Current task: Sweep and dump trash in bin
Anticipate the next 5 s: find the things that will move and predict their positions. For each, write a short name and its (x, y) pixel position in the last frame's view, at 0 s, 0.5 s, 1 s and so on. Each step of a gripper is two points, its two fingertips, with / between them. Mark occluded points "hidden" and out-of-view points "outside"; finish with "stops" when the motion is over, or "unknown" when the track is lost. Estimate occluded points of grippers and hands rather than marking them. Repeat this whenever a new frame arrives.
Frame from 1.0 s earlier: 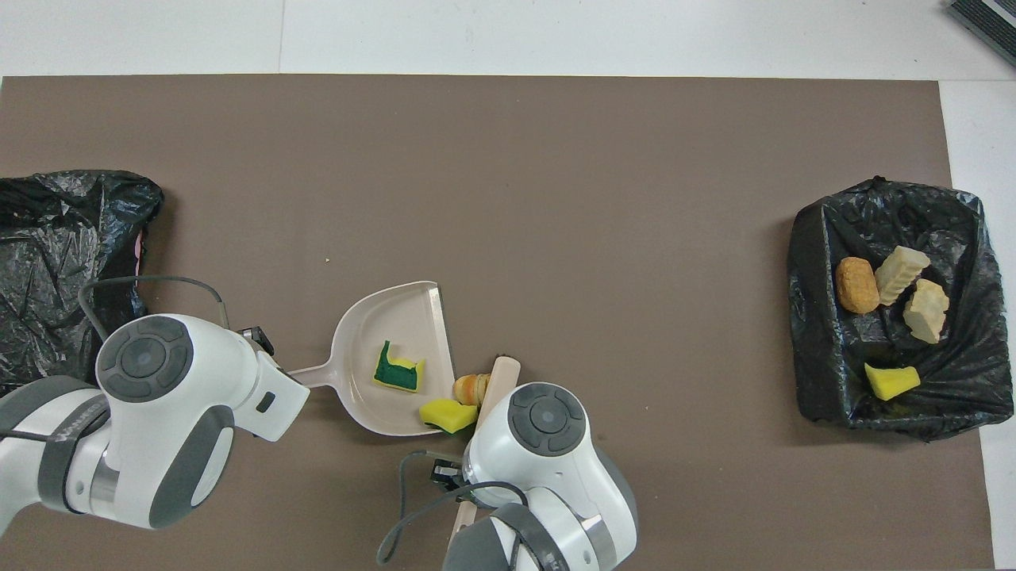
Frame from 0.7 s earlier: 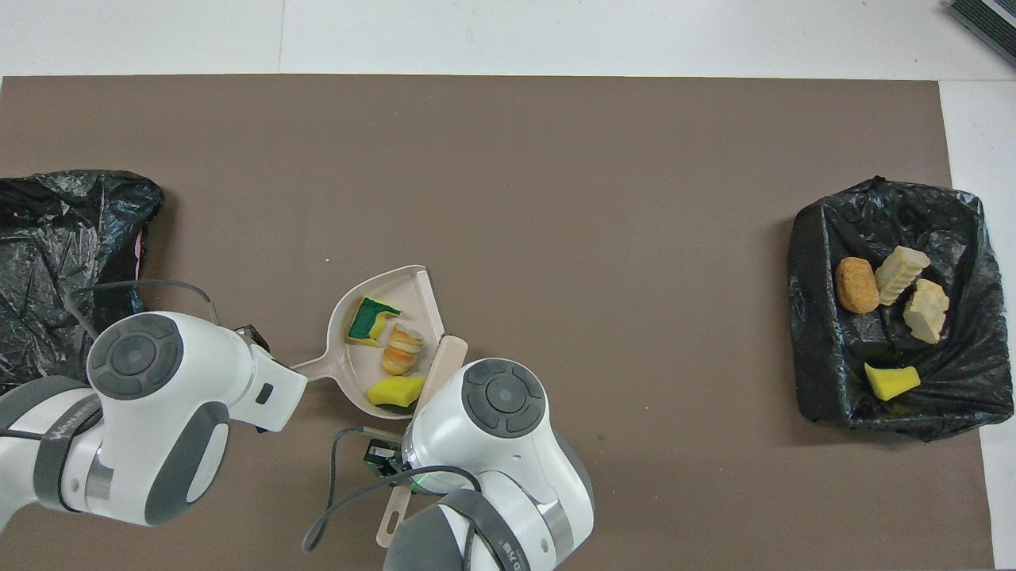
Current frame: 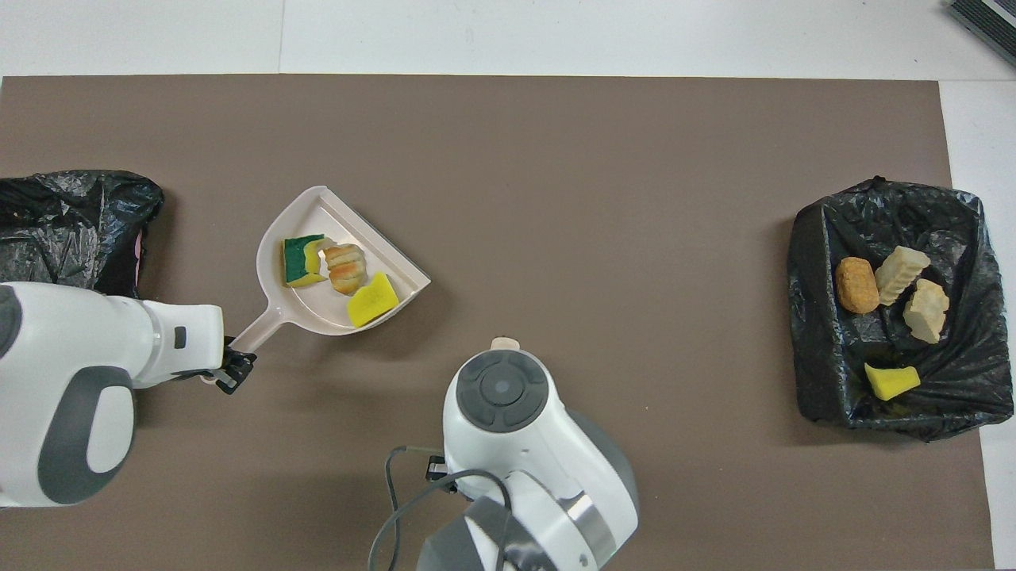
beige dustpan: (330, 268) (259, 242) (127, 215) (33, 212) (6, 267) hidden hidden hidden (105, 168) (229, 180) (427, 213)
beige hand brush: (495, 435) (482, 460) (478, 471) (476, 478) stops
green and yellow sponge: (302, 260) (227, 235) (92, 208) hidden hidden hidden (9, 256) (35, 265) (35, 265) hidden (35, 265)
yellow sponge piece: (371, 300) (301, 274) (170, 249) (58, 257) hidden (13, 305) (17, 305) (17, 293) (17, 293) hidden (17, 293)
striped bread piece: (345, 266) (271, 240) (140, 213) (34, 215) (6, 234) (39, 263) (80, 270) (83, 270) (83, 270) hidden (83, 270)
robot's left gripper: (246, 357)/(230, 343) (94, 333)/(75, 320) outside outside outside outside outside outside (38, 292)/(11, 277) (313, 304)/(286, 300) (474, 319)/(451, 319)
robot's right gripper: (494, 494)/(475, 491) (488, 537)/(469, 537) (492, 525)/(472, 526) (519, 509)/(455, 512) (581, 449)/(509, 459) (658, 369)/(584, 386) (797, 288)/(718, 314) (912, 258)/(828, 280) (980, 258)/(891, 262) (999, 257)/(907, 262) (1006, 286)/(912, 289)

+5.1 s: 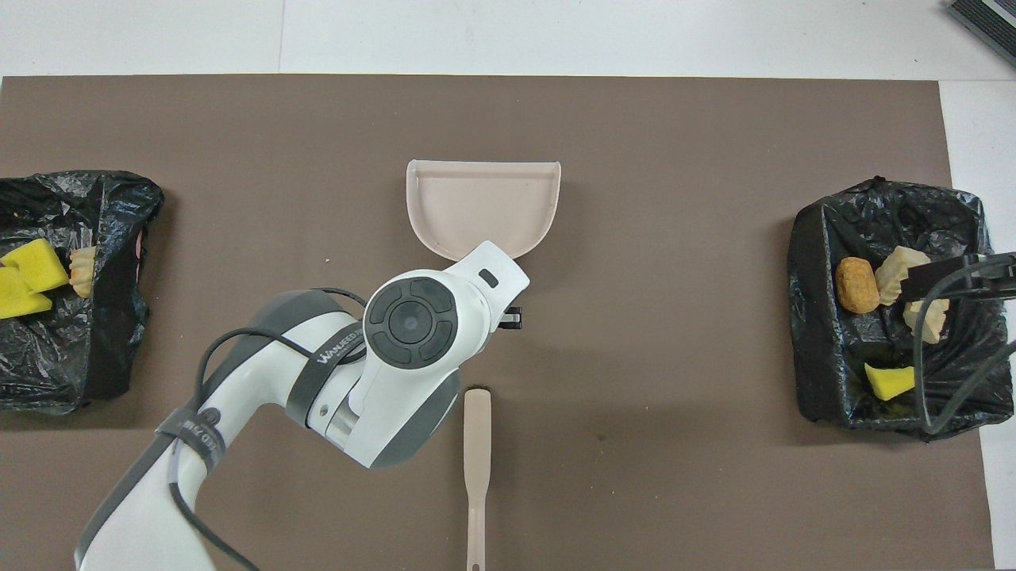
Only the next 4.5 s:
robot's left gripper: (489, 314)/(467, 314) (491, 308)/(471, 309) (498, 308)/(471, 310) (466, 276)/(405, 284) (305, 263)/(231, 264) (201, 276)/(124, 271) (119, 310)/(26, 308) (97, 326)/outside (105, 305)/(10, 305) (95, 316)/outside
robot's right gripper: (1002, 288)/(909, 290) (1007, 288)/(916, 288) (1005, 292)/(914, 292) (998, 277)/(907, 278) (995, 274)/(904, 269) stops

